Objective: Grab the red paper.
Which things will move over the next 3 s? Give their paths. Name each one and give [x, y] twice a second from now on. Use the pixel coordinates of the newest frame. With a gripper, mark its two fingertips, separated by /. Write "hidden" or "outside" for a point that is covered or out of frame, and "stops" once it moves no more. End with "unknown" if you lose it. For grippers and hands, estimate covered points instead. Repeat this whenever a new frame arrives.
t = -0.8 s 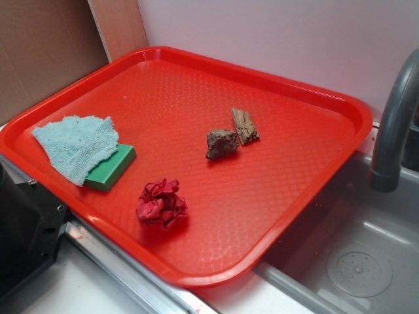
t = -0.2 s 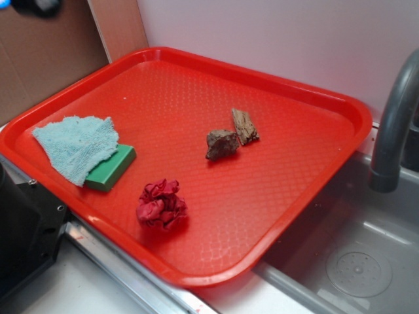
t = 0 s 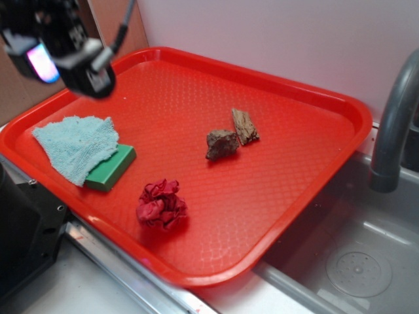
crumpled red paper: [162, 204] [162, 204] [162, 204] [166, 212] [158, 226] [110, 158] [75, 84]
robot's right gripper: [55, 78]/[93, 88] [72, 176]/[102, 204] [72, 176]/[103, 204] [148, 184]/[183, 212] [163, 221]/[193, 251] [118, 146]/[139, 160] [51, 48]/[71, 50]

